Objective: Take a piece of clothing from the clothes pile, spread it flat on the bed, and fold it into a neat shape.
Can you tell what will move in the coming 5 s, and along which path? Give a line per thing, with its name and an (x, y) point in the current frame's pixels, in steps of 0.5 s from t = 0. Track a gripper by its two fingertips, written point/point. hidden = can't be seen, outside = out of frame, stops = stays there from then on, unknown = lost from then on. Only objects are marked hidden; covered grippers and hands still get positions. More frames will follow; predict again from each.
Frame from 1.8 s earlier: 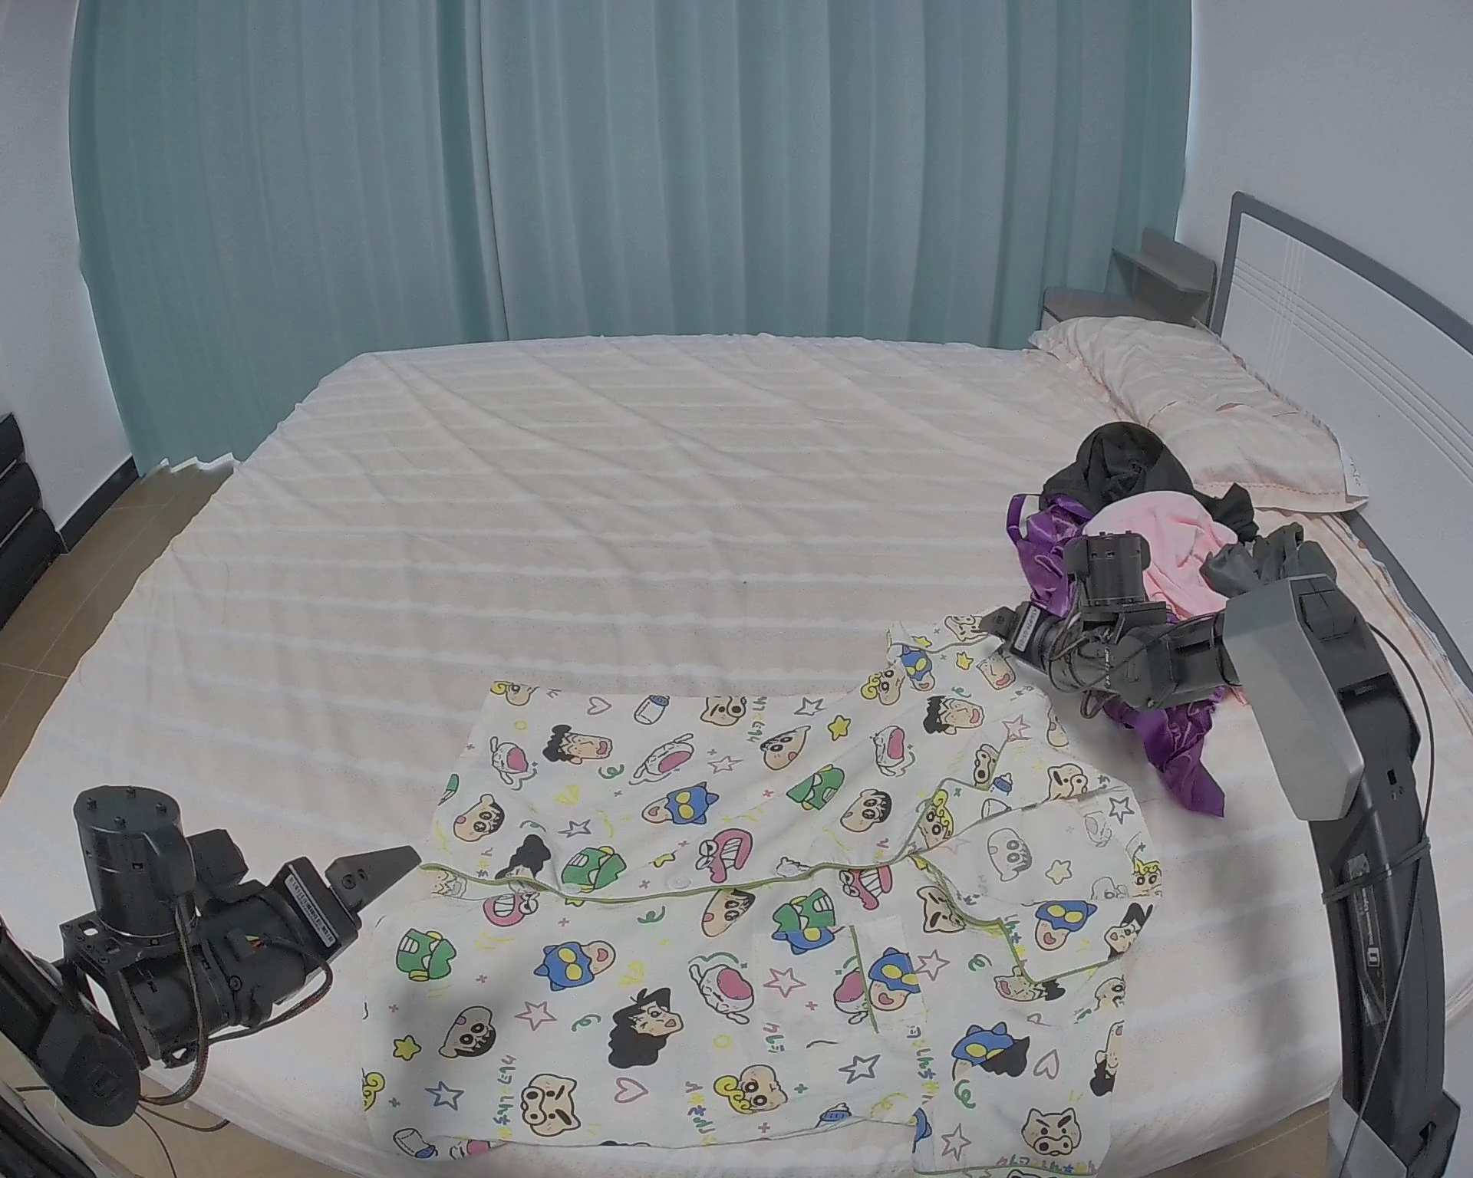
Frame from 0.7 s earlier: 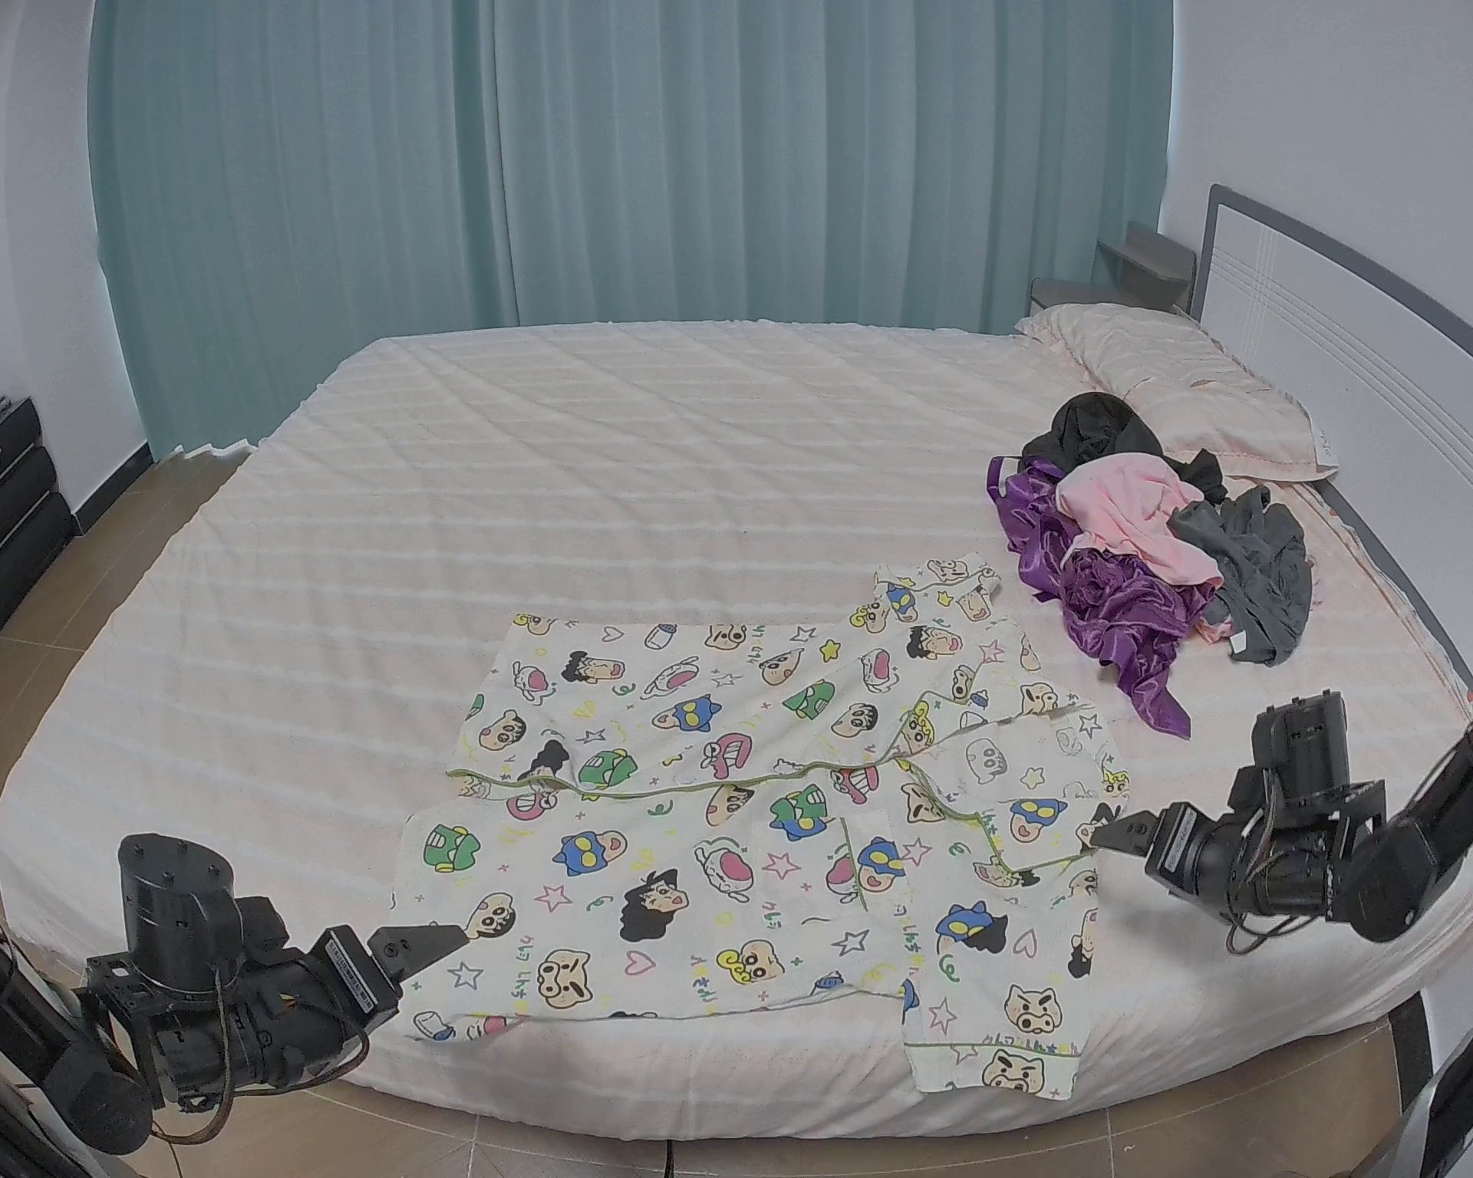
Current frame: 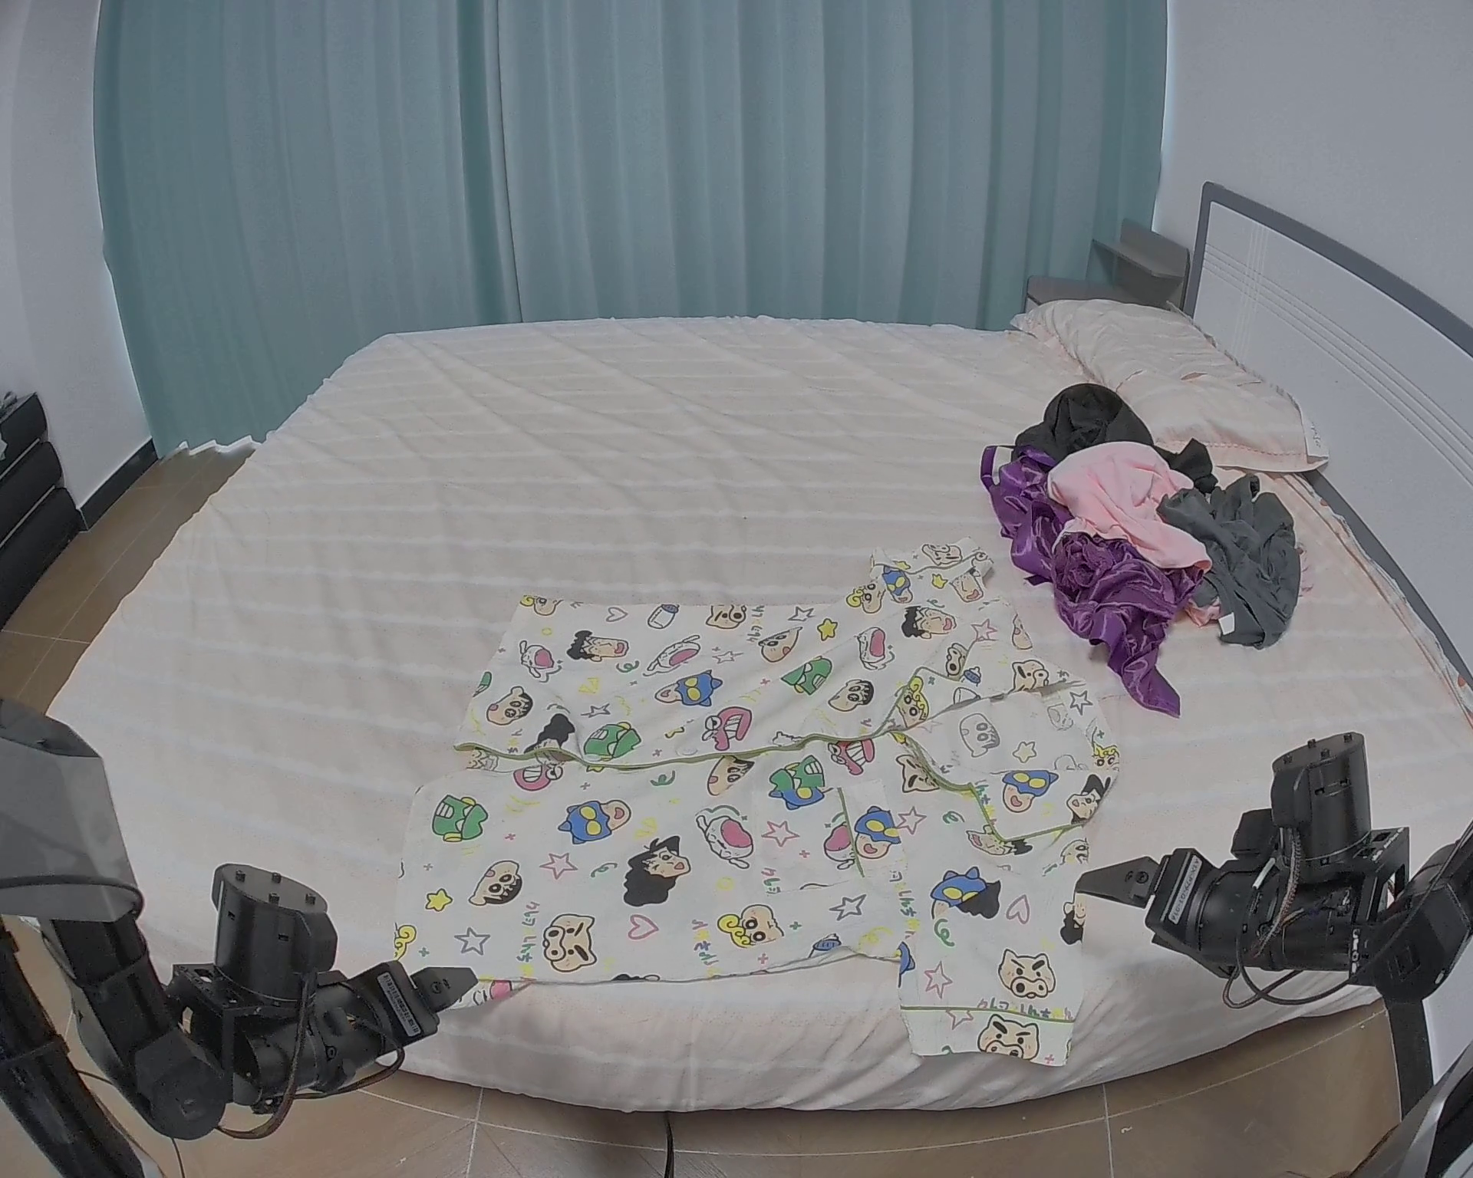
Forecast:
robot's left gripper: (379, 1019)/(469, 978) (389, 999)/(478, 967) (428, 982)/(432, 980) (398, 927)/(401, 925) (360, 844)/(363, 842) (378, 943)/(454, 902) (409, 992)/(491, 946) (404, 1013)/(490, 970) (424, 1003)/(459, 985) (425, 955)/(429, 953) (383, 873)/(387, 871)
robot's right gripper: (1084, 882)/(1157, 933) (1079, 883)/(1153, 933) (1074, 888)/(1149, 937) (1073, 889)/(1148, 937) (1073, 894)/(1148, 942) (1072, 910)/(1149, 956) (1072, 915)/(1149, 960) (1072, 911)/(1148, 956) (1070, 915)/(1146, 959) (1074, 893)/(1148, 940) (1040, 867)/(1122, 905)

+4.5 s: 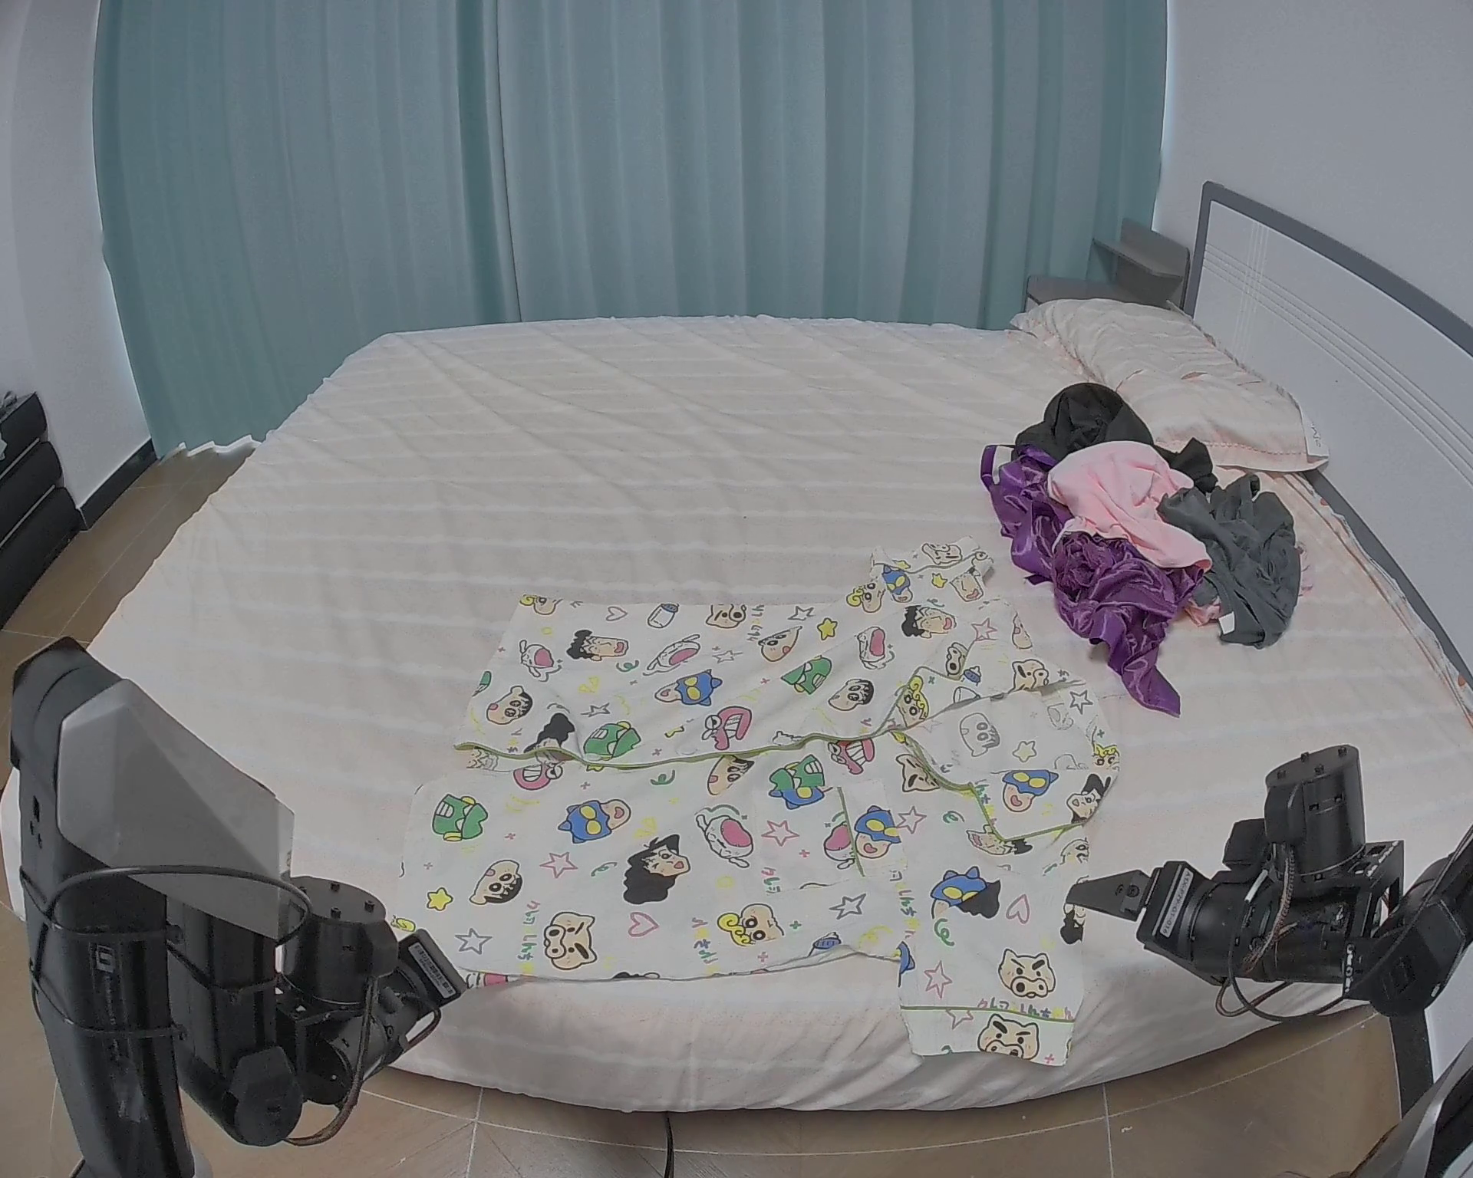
white cartoon-print pajama shirt: (773, 796) (778, 782) (778, 774) (777, 762) (776, 750) (777, 751) (778, 752) (778, 756) (778, 763) (781, 779) (783, 788)
robot's left gripper: (425, 955)/(429, 953) (383, 873)/(387, 871) (370, 840)/(374, 838) (372, 835)/(375, 833) (378, 840)/(382, 837) (380, 841)/(383, 838) (381, 842)/(385, 840) (384, 844)/(387, 841) (389, 860)/(393, 858) (391, 896)/(396, 894) (385, 898)/(389, 896)
robot's right gripper: (1074, 893)/(1148, 940) (1040, 867)/(1122, 905) (989, 892)/(1057, 909) (1030, 790)/(1034, 792) (1025, 794)/(1104, 826) (1066, 834)/(1144, 862) (976, 911)/(1061, 920) (1017, 927)/(1027, 929) (1061, 943)/(1065, 943) (1106, 984)/(1110, 983) (1106, 1018)/(1110, 1017)

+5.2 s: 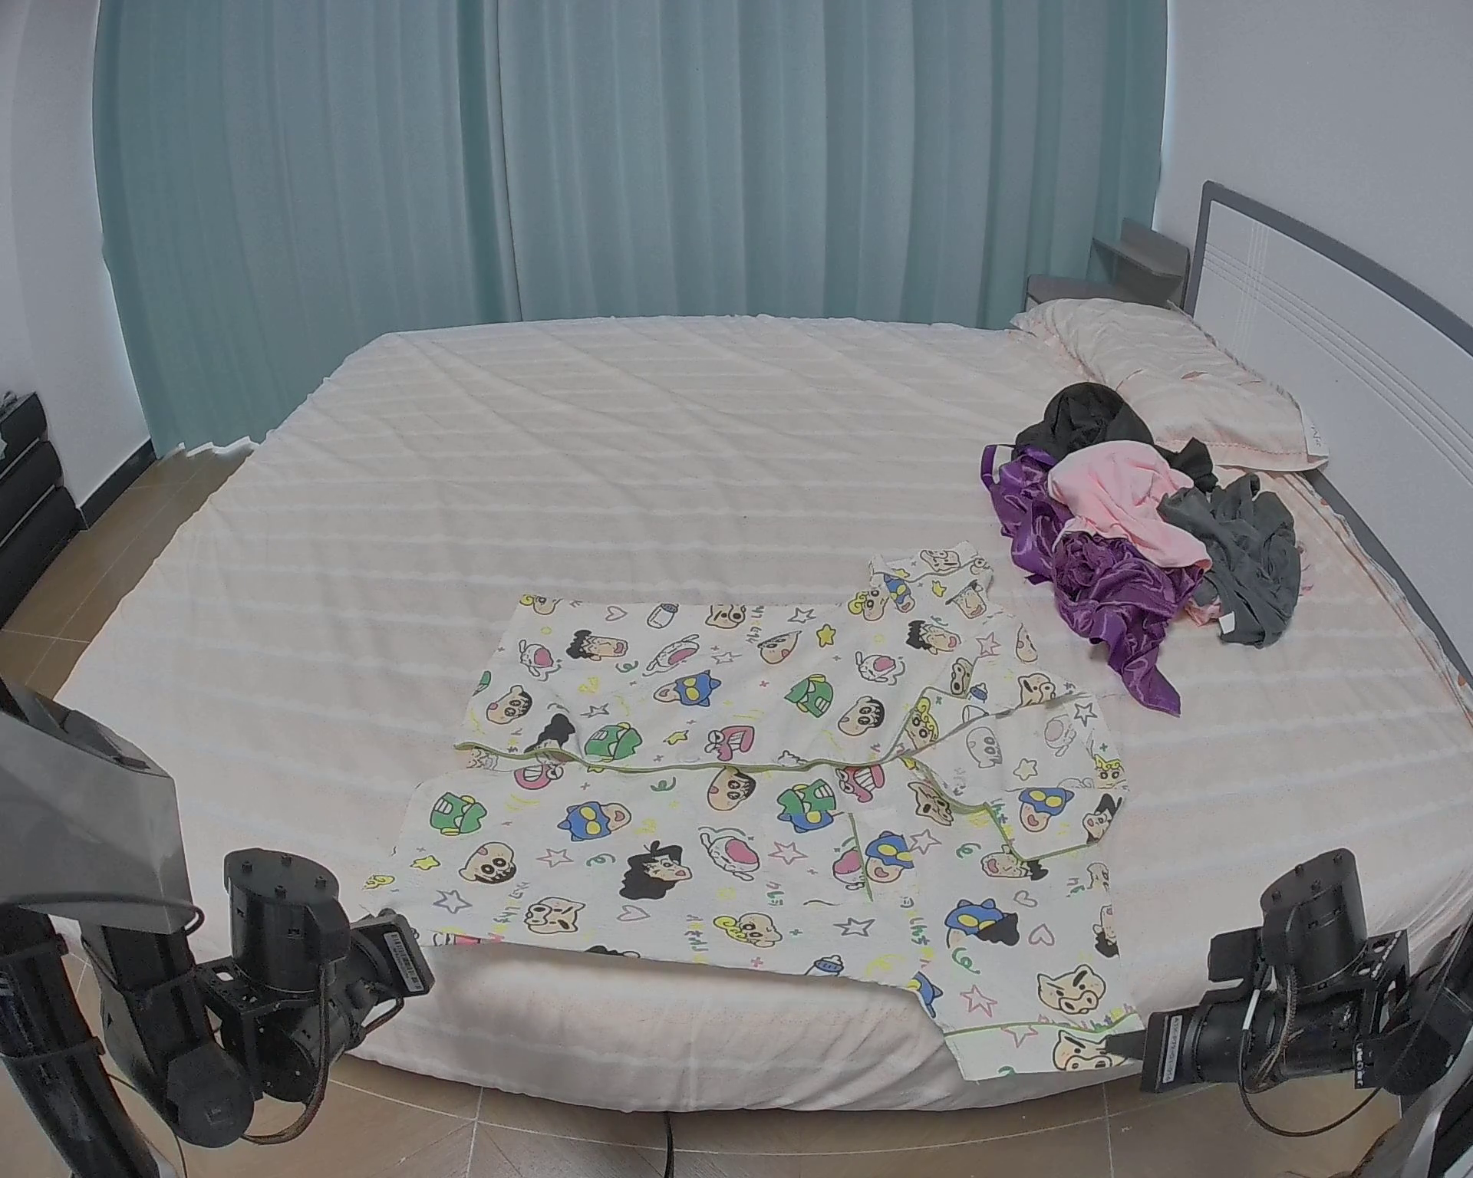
white cartoon-print pajama shirt: (785, 796) (785, 821) (782, 844) (783, 840) (789, 808) (792, 789) (793, 780) stops
robot's left gripper: (380, 919)/(385, 918) (370, 963)/(376, 963) (360, 993)/(366, 993) (361, 973)/(367, 974) (380, 853)/(385, 852) (421, 783)/(425, 782) (434, 758)/(438, 756) (449, 744)/(454, 742) (417, 762)/(495, 720) (365, 777)/(455, 719) (353, 847)/(441, 781)
robot's right gripper: (1112, 1042)/(1116, 1041) (1110, 1092)/(1114, 1090) (1115, 1127)/(1119, 1124) (1119, 1081)/(1124, 1079) (1110, 910)/(1115, 909) (1077, 781)/(1082, 782) (1058, 747)/(1062, 749) (1059, 735)/(1063, 738) (1025, 710)/(1087, 771) (1031, 700)/(1086, 788) (1001, 724)/(1064, 801)

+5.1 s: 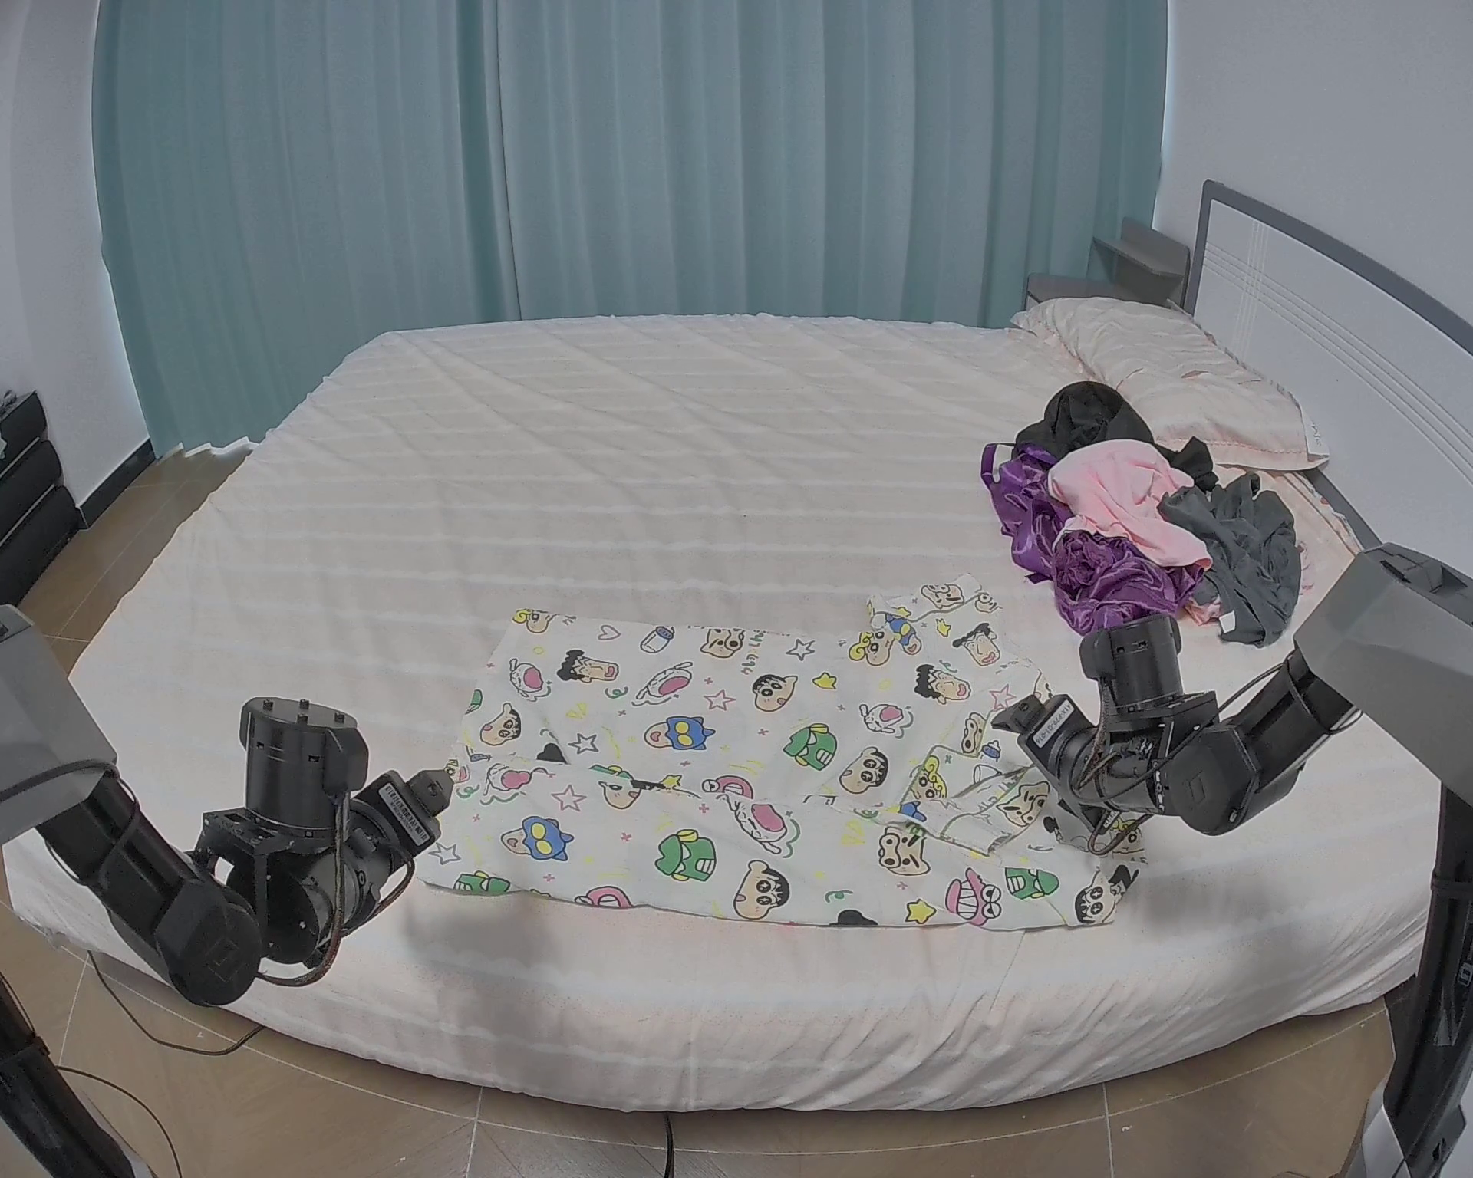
robot's left gripper: (356, 849)/(443, 783) (361, 847)/(448, 780) (369, 852)/(456, 785) (377, 858)/(464, 791) (380, 862)/(468, 796) (385, 862)/(474, 797) (388, 848)/(477, 781) (385, 840)/(474, 772) (383, 824)/(466, 749) stops
robot's right gripper: (1000, 724)/(1062, 798) (1036, 772)/(1039, 775) (1078, 762)/(1081, 765) (1090, 798)/(1094, 801) (1087, 865)/(1092, 868) (1018, 864)/(1118, 911) (881, 772)/(983, 829) (750, 807)/(857, 852) (735, 808)/(839, 854) (757, 799)/(856, 845) (749, 756)/(843, 800)

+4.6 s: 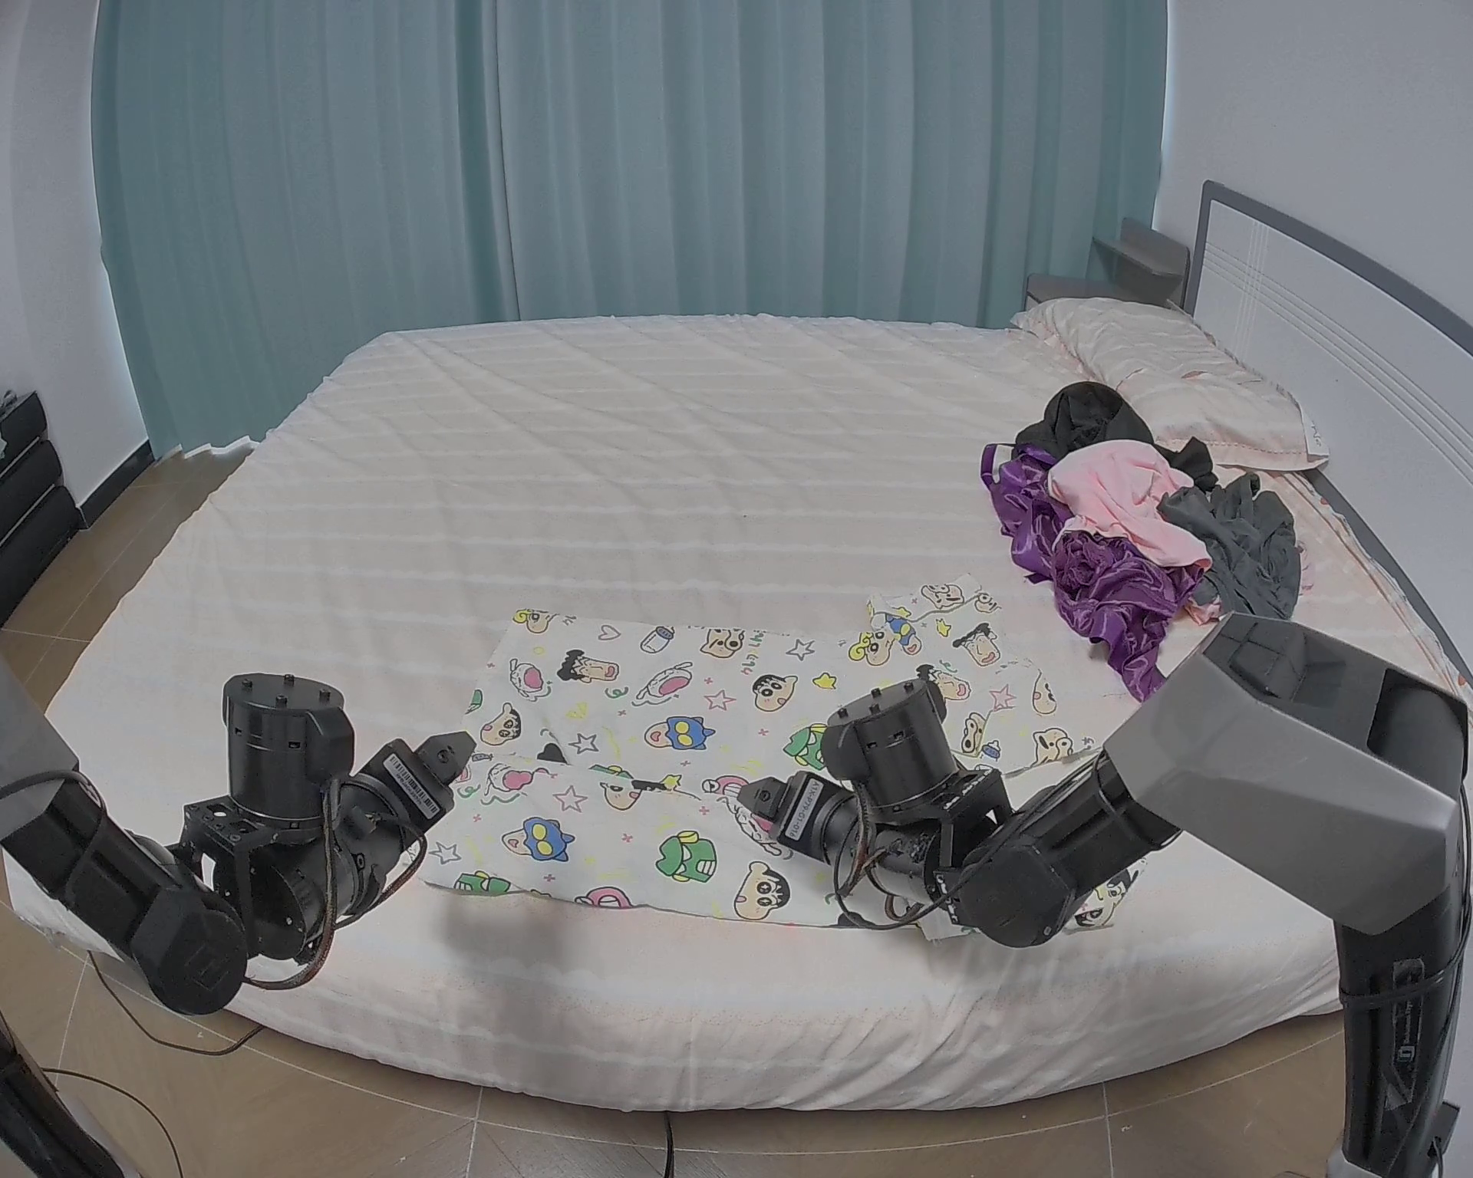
white cartoon-print pajama shirt: (792, 775) (793, 780) (794, 784) (795, 803) (798, 843) (803, 875) (812, 878) stops
robot's left gripper: (383, 822)/(466, 746) (383, 823)/(466, 747) (385, 827)/(469, 752) (390, 834)/(474, 760) (395, 834)/(480, 761) (390, 870)/(483, 813) (357, 942)/(452, 922) (395, 970)/(491, 955) (430, 983)/(434, 982) (408, 990)/(413, 989) (356, 966)/(457, 956)
robot's right gripper: (749, 793)/(846, 839) (750, 744)/(842, 787) (761, 760)/(861, 797) (976, 805)/(1079, 835) (1104, 824)/(1190, 867) (1109, 829)/(1194, 871) (1097, 852)/(1183, 890) (1088, 860)/(1176, 895) stops

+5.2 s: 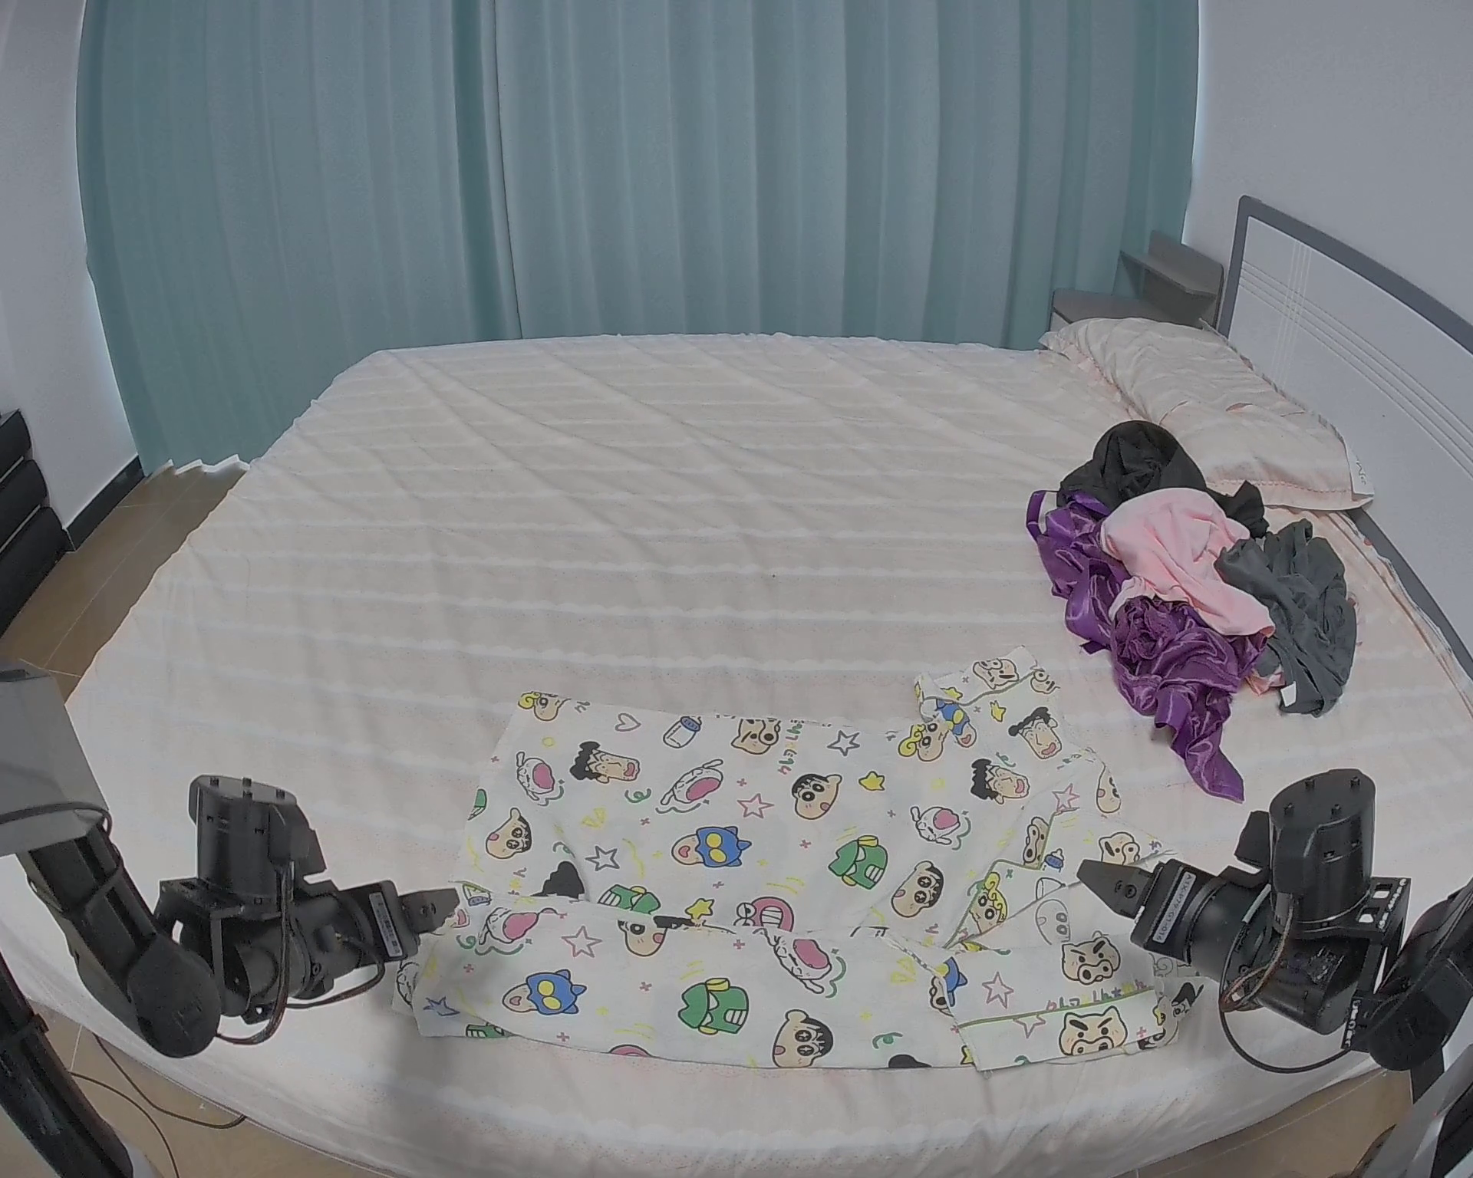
robot's left gripper: (353, 917)/(452, 897) (406, 895)/(497, 862) (439, 916)/(530, 881) (459, 909)/(531, 877) (475, 885)/(479, 884) (443, 886)/(498, 869) (455, 863)/(550, 809) (506, 933)/(608, 879) (451, 925)/(550, 879) (411, 908)/(505, 847) (393, 921)/(486, 857)

